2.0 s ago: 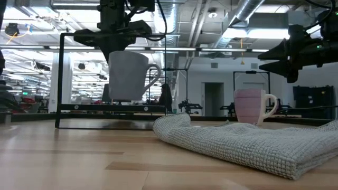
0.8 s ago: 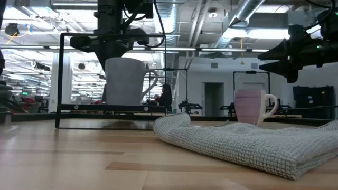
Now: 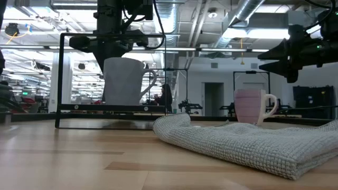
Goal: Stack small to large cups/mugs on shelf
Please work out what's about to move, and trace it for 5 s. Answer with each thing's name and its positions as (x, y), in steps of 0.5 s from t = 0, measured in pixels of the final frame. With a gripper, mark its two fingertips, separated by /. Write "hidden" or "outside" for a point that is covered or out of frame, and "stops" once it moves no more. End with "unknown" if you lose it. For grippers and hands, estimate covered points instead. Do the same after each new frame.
robot's left gripper: (106, 77)/(109, 77) (106, 77)/(109, 77) (103, 77)/(111, 76) (107, 77)/(120, 75) (106, 77)/(119, 75) (104, 75)/(116, 73) (100, 74)/(113, 73) (112, 55)/(124, 52) (122, 26)/(132, 23) (127, 10)/(134, 10) outside

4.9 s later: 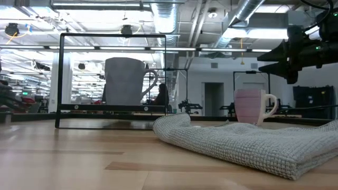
robot's left gripper: outside outside outside (105, 11)/(104, 4) (102, 28)/(101, 22) (94, 38)/(92, 33) (89, 31)/(87, 27) (89, 38)/(86, 33) (88, 42)/(86, 38) stops
robot's right gripper: (257, 59)/(259, 69) (257, 59)/(259, 69) (257, 59)/(259, 69) (257, 59)/(259, 69) (257, 61)/(260, 70) (257, 61)/(260, 70) (257, 60)/(258, 70) (257, 76)/(258, 83) (261, 75)/(263, 81) (262, 56)/(264, 65) (265, 67)/(271, 74)

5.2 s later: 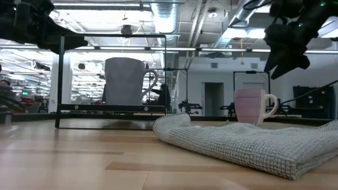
pink mug with cream handle: (252, 107) (252, 107) (252, 107) (252, 107) (253, 107) (253, 107) (249, 102) (238, 89) (217, 68) (196, 62) (163, 58)
robot's right gripper: (265, 73)/(271, 79) (273, 88)/(280, 92) (270, 97)/(276, 98) (262, 100)/(267, 101) (265, 101)/(271, 102) (267, 101)/(269, 101) (267, 101)/(269, 101) (251, 84)/(252, 84) (233, 59)/(234, 60) (209, 61)/(209, 61) (176, 55)/(176, 55)

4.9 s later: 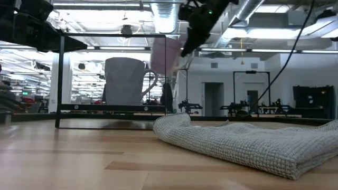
pink mug with cream handle: (167, 56) (148, 63) (141, 75) (141, 79) (141, 79) (140, 79) (139, 78) (139, 79) (139, 84) stops
robot's left gripper: (87, 47)/(83, 46) (86, 48)/(82, 47) (86, 48)/(81, 46) (86, 48)/(81, 46) (86, 48)/(81, 46) (85, 52)/(80, 50) stops
robot's right gripper: (181, 56)/(181, 56) (164, 63)/(164, 63) (156, 74)/(156, 74) (156, 77)/(156, 77) (156, 76)/(156, 77) (155, 76)/(155, 76) (153, 75)/(153, 75) (153, 77)/(154, 77) (153, 84)/(153, 84) stops

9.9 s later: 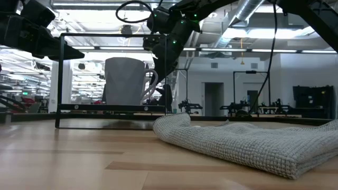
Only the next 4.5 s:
robot's right gripper: (152, 86)/(153, 87) (157, 89)/(158, 89) (174, 94)/(174, 93) (172, 57)/(172, 58) (191, 46)/(191, 47) (208, 40)/(207, 43) (228, 43)/(228, 46) (246, 41)/(245, 46) (273, 39)/(270, 48) (319, 26)/(321, 39)

